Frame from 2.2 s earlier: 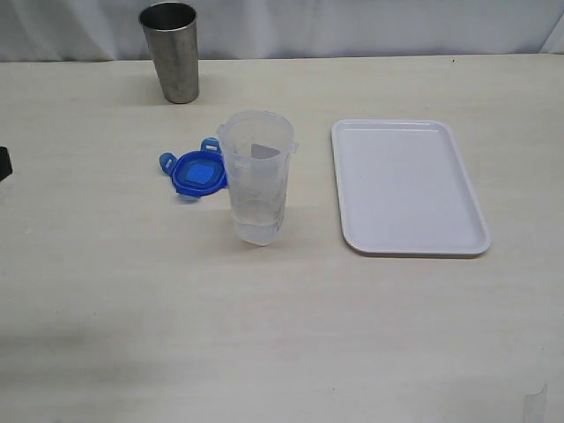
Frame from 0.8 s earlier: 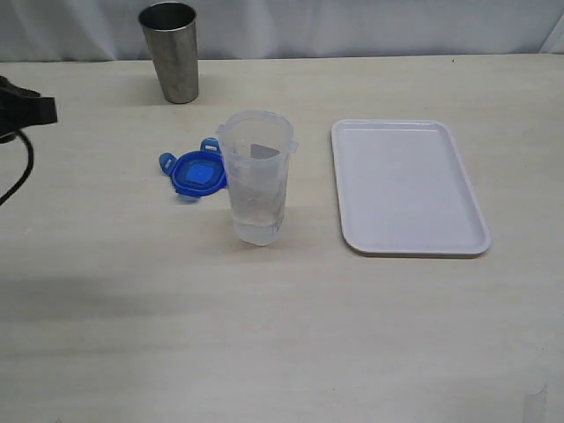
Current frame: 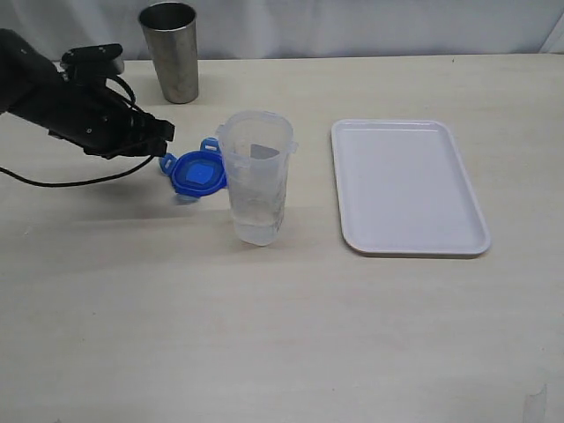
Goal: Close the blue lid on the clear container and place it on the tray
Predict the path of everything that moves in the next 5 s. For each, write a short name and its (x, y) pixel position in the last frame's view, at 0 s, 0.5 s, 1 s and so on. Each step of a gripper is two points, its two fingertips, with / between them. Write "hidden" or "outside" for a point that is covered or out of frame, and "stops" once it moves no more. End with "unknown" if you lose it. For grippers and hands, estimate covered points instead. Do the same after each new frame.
blue lid: (199, 173) (200, 173) (203, 174) (201, 177) (178, 178) (146, 186) (141, 194) (147, 193) (149, 193) (150, 197) (139, 166)
robot's left gripper: (136, 146)/(166, 147) (152, 155)/(174, 158) (166, 154)/(184, 157) (179, 159)/(185, 160) (163, 162)/(164, 162) (115, 167)/(116, 167) (93, 193)/(113, 189) (97, 196)/(118, 192) (108, 198)/(118, 195) (112, 197)/(114, 196) (105, 147)/(107, 147)

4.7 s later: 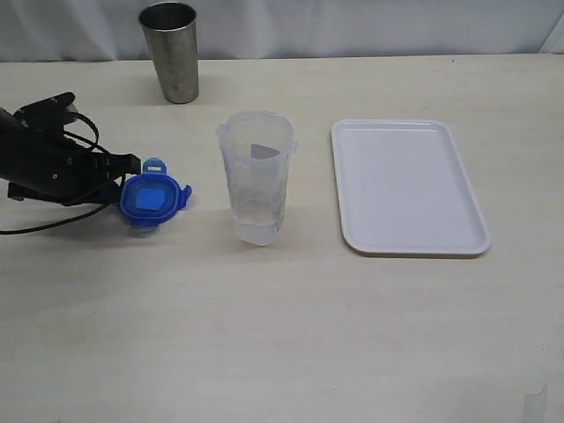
blue lid: (150, 198) (132, 145) (154, 113) (176, 81) (204, 60) (233, 38) (251, 33) (254, 50) (261, 62) (269, 70) (265, 76)
robot's left gripper: (112, 189)/(114, 189) (104, 121)/(106, 121) (118, 78)/(120, 79) (153, 51)/(154, 53) (209, 25)/(210, 28) outside outside (227, 17)/(227, 20) (241, 29)/(242, 32) (253, 36)/(253, 39) (259, 46)/(259, 49)

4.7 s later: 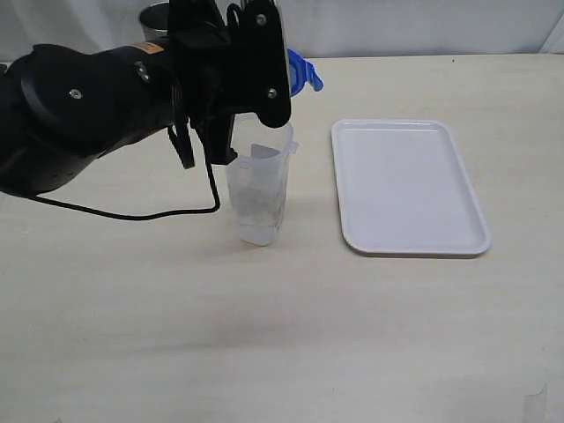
blue lid: (271, 73) (260, 77) (249, 81) (239, 86) (247, 82) (256, 77) (253, 76) (247, 75) (239, 80) (237, 86) (242, 93)
robot's left gripper: (257, 42)/(257, 45) (250, 33)/(251, 37) (237, 21)/(237, 25) (219, 53)/(220, 56) (232, 39)/(233, 42) (241, 32)/(242, 36) (222, 20)/(223, 23) (211, 37)/(213, 40) (216, 49)/(217, 53) (214, 58)/(216, 61) (223, 68)/(224, 71)

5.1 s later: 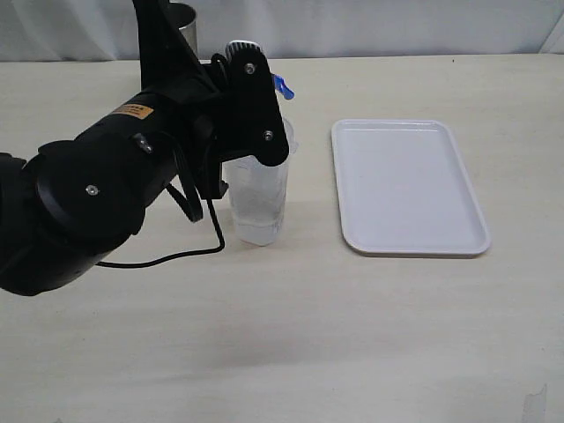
blue lid: (243, 94) (248, 97) (253, 100) (256, 104) (258, 110) (264, 112) (255, 115) (256, 116) (260, 118) (258, 121) (257, 123)
robot's left gripper: (223, 69)/(224, 72) (230, 70)/(231, 73) (235, 78)/(236, 82) (242, 93)/(243, 96) (247, 112)/(248, 115) (257, 132)/(258, 135) (247, 142)/(248, 145) (249, 139)/(250, 142) (253, 135)/(253, 138) (246, 143)/(247, 146) (249, 140)/(249, 143)

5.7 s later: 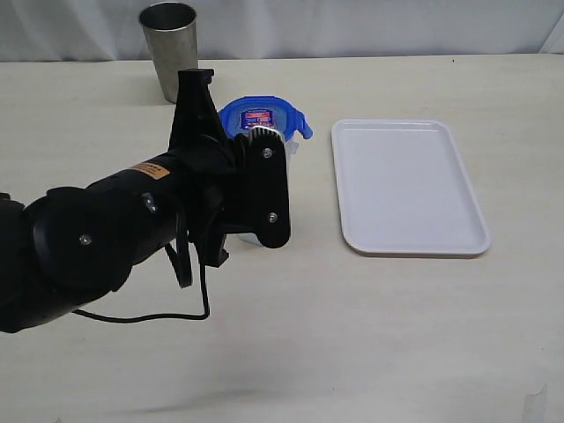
robot's left gripper: (251, 144)/(251, 147) (250, 144)/(251, 148) (254, 141)/(254, 144) (251, 146)/(251, 149) (251, 146)/(251, 149) (245, 158)/(246, 162) (251, 155)/(251, 158) (247, 151)/(247, 154) (245, 156)/(245, 159) stops

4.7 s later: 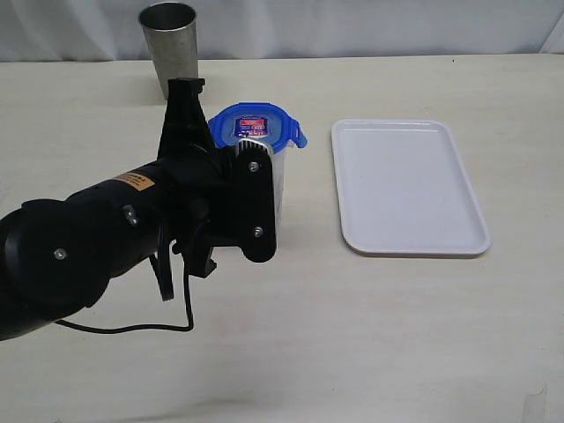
robot's left gripper: (243, 153)/(243, 157) (242, 141)/(243, 167) (233, 128)/(238, 170) (207, 120)/(221, 179) (118, 95)/(136, 125) (108, 21)/(108, 21) outside (211, 95)/(211, 95) (242, 107)/(242, 107) (241, 117)/(241, 117) (244, 115)/(244, 115)

